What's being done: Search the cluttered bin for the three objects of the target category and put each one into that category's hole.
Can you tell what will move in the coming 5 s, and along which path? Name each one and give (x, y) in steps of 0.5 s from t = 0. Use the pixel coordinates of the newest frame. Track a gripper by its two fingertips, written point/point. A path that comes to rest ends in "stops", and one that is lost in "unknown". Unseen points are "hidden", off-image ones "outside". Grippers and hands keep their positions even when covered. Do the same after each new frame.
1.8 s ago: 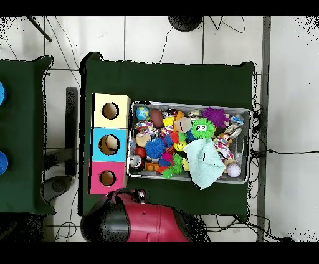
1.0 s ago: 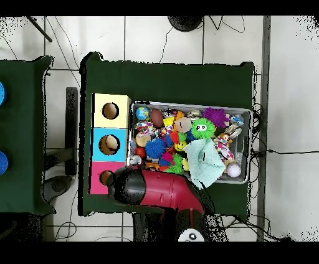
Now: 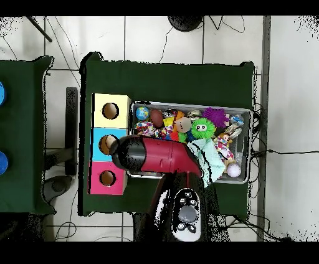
gripper: (143, 142)/(153, 142) (150, 135)/(160, 135) (154, 129)/(164, 129) (161, 125)/(170, 125) (164, 119)/(174, 120) (168, 110)/(177, 111) (169, 108)/(179, 108) stops

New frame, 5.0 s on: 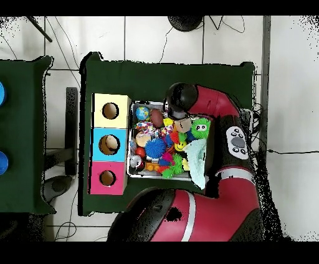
gripper: (169, 108)/(178, 109) (169, 108)/(178, 109) (169, 109)/(178, 110) (166, 108)/(176, 109) (166, 101)/(177, 101) (168, 102)/(181, 102) (164, 112)/(176, 112) (159, 115)/(170, 116) (154, 121)/(165, 122) (153, 125)/(163, 126) (153, 128)/(163, 130)

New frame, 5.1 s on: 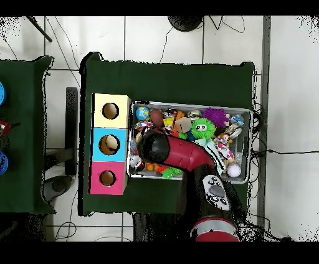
gripper: (153, 129)/(162, 131) (148, 134)/(158, 135) (142, 135)/(151, 137) (136, 137)/(145, 138) (136, 135)/(145, 137) (135, 137)/(145, 138) (133, 135)/(143, 136) (143, 128)/(153, 130) (154, 128)/(164, 130) (167, 125)/(177, 128) (164, 122)/(174, 125)

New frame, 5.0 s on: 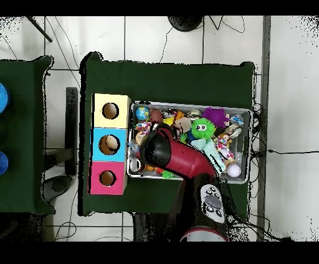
gripper: (164, 122)/(174, 125) (154, 121)/(164, 123) (146, 122)/(155, 124) (140, 118)/(150, 120) (139, 116)/(148, 118) (136, 115)/(145, 117) (135, 109)/(144, 111) (136, 110)/(146, 112) (140, 111)/(150, 112) (144, 111)/(154, 112) (149, 114)/(159, 115)

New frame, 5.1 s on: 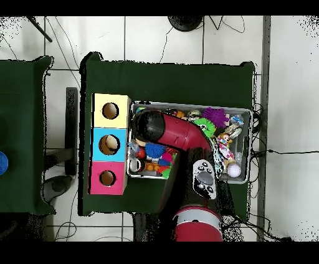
gripper: (151, 116)/(161, 117) (152, 125)/(161, 127) (151, 133)/(161, 135) (148, 138)/(157, 140) (144, 139)/(153, 141) (141, 136)/(150, 138) (139, 136)/(148, 138) (135, 130)/(144, 132) (135, 126)/(145, 128) (139, 124)/(149, 125) (143, 123)/(153, 125)

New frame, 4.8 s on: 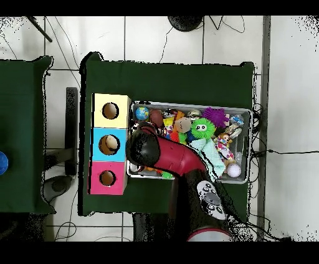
polka-dot wrapped toy: (146, 129) (146, 129) (146, 129) (146, 129) (146, 129) (146, 129) (150, 128) (152, 127) (151, 127) (147, 127) (147, 127)
gripper: (141, 122)/(151, 124) (143, 124)/(153, 126) (144, 127)/(153, 129) (144, 131)/(153, 132) (144, 131)/(153, 133) (147, 130)/(152, 131) (157, 128)/(157, 128) (158, 127)/(158, 127) (157, 127)/(157, 127) (152, 126)/(161, 127) (149, 123)/(158, 125)

